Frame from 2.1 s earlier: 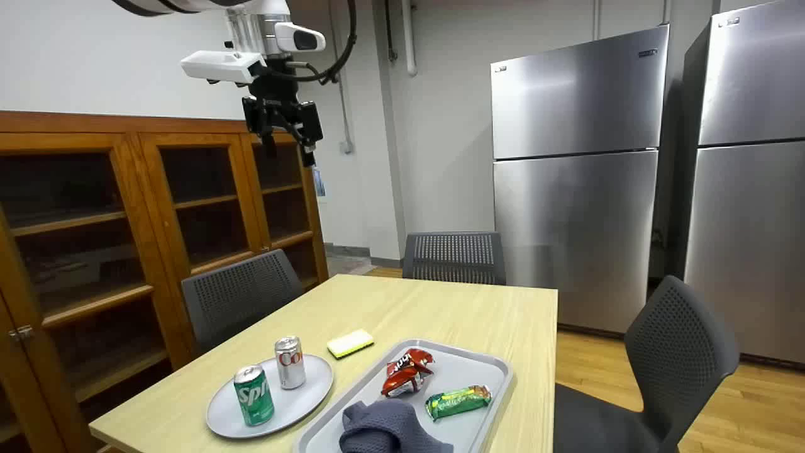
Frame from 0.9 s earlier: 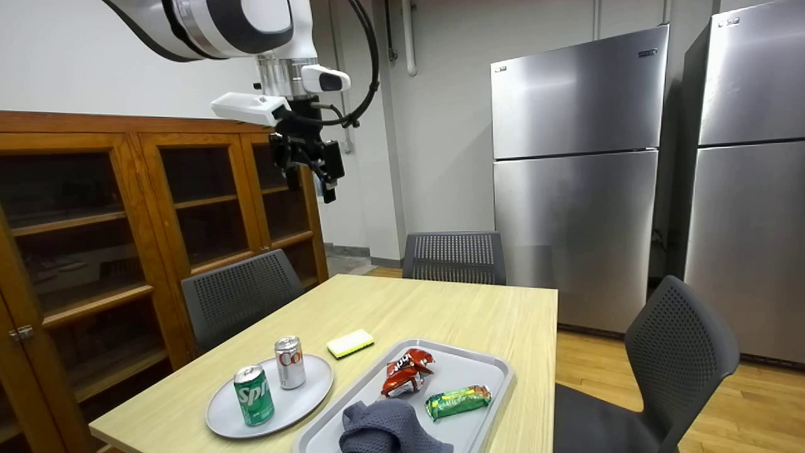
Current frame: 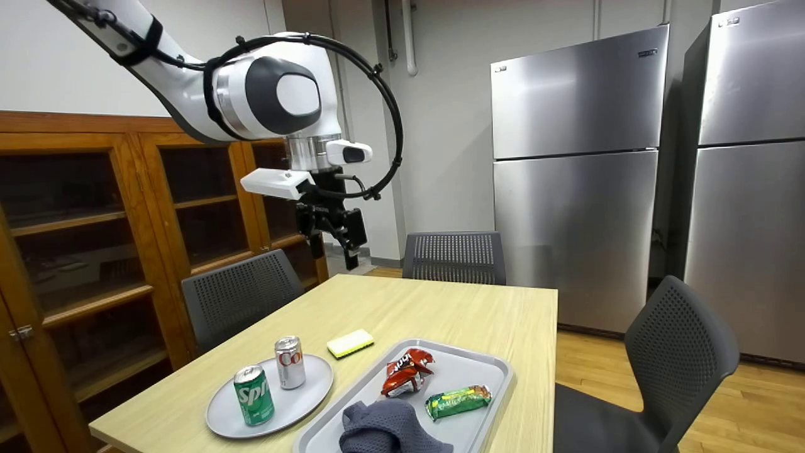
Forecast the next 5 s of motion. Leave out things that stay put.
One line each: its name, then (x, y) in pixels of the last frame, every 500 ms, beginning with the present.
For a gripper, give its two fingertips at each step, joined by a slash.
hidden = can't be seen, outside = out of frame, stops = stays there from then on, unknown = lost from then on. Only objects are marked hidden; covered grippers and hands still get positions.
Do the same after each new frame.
gripper: (354, 267)/(321, 259) (365, 302)/(330, 292) (367, 336)/(333, 322) (367, 337)/(333, 323) (370, 381)/(335, 366) (385, 413)/(352, 396) (392, 431)/(359, 414) (397, 442)/(363, 427) (394, 448)/(368, 436) (392, 444)/(384, 440) (388, 428)/(382, 425)

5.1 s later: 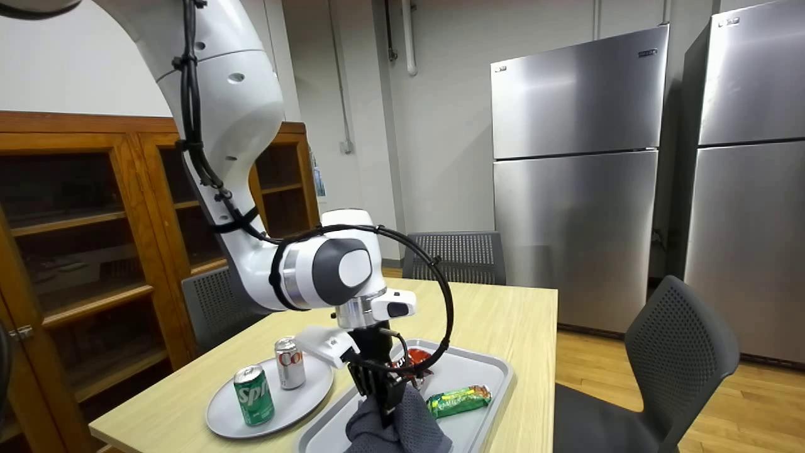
dark blue-gray cloth: (398, 427) (415, 417) (433, 408) (456, 421) (472, 432) (479, 438) (487, 443) stops
gripper: (389, 425)/(383, 422) (400, 406)/(394, 403) (424, 397)/(418, 393) (455, 417)/(448, 412) (472, 450)/(466, 443) outside outside outside (497, 438)/(477, 409) (491, 401)/(469, 374) (468, 384)/(447, 360)

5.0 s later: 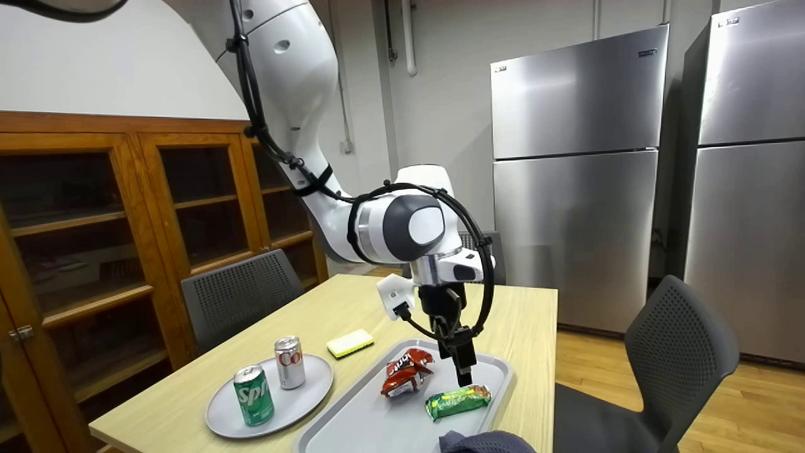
gripper: (468, 384)/(447, 360) (464, 386)/(442, 362) (465, 385)/(443, 362) (465, 385)/(443, 362) (466, 389)/(443, 366) (472, 395)/(447, 371) (474, 406)/(449, 380) stops

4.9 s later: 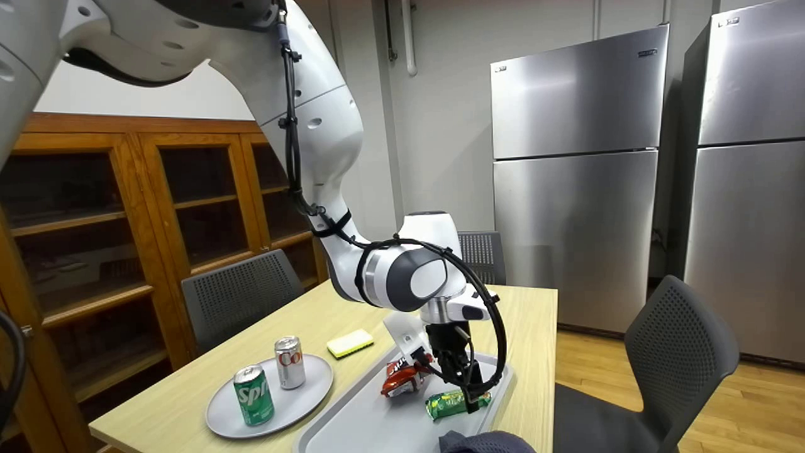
green snack bar: (458, 401) (458, 401) (458, 401) (458, 401) (458, 401) (458, 401) (456, 401) (462, 394) (474, 381) (485, 367) (496, 347)
gripper: (475, 410)/(450, 383) (475, 410)/(450, 383) (475, 410)/(450, 383) (475, 409)/(450, 382) (475, 408)/(450, 382) (476, 412)/(451, 388) (470, 412)/(454, 397) (468, 407)/(458, 397) (482, 391)/(472, 381) (496, 376)/(486, 367) (506, 354)/(496, 346)

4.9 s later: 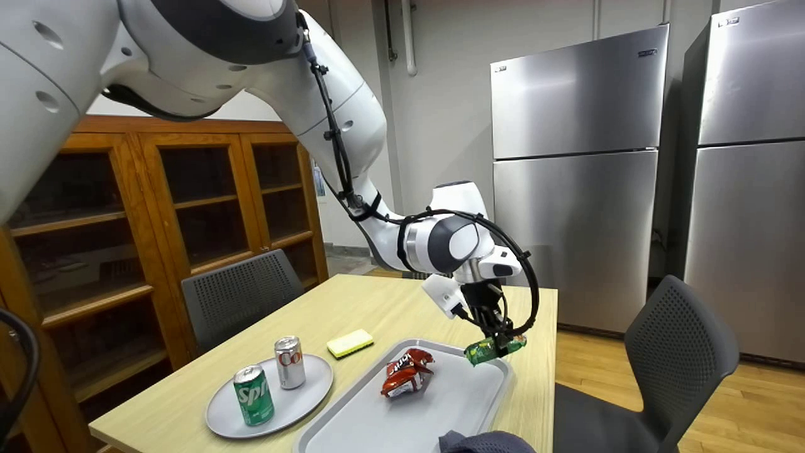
green snack bar: (494, 347) (504, 341) (524, 353) (537, 374) (543, 384) (546, 387) (536, 393) stops
gripper: (505, 356)/(495, 347) (513, 350)/(504, 342) (533, 360)/(524, 352) (549, 384)/(540, 375) (554, 394)/(544, 385) (560, 395)/(547, 387) (549, 400)/(535, 393) (547, 402)/(532, 395) (555, 390)/(521, 376) (546, 374)/(511, 359) (510, 363)/(474, 352)

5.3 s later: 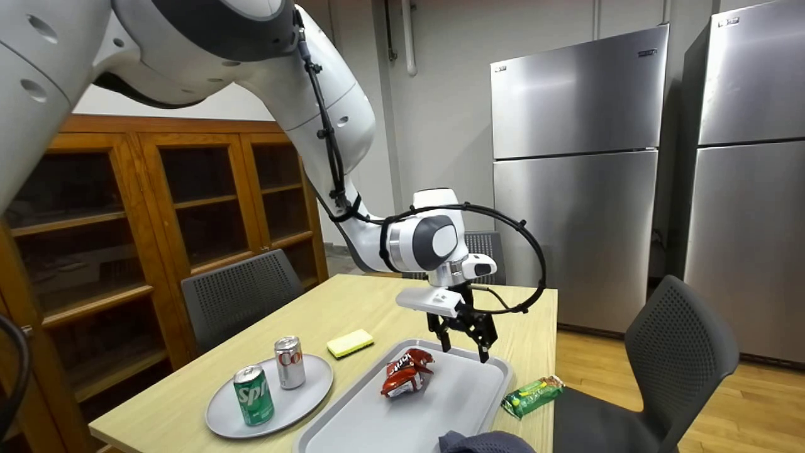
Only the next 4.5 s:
gripper: (487, 360)/(450, 352) (458, 353)/(422, 347) (438, 344)/(401, 339) (428, 348)/(390, 345) (428, 348)/(390, 345) (428, 348)/(390, 345) (427, 355)/(389, 352) (427, 364)/(388, 360) stops

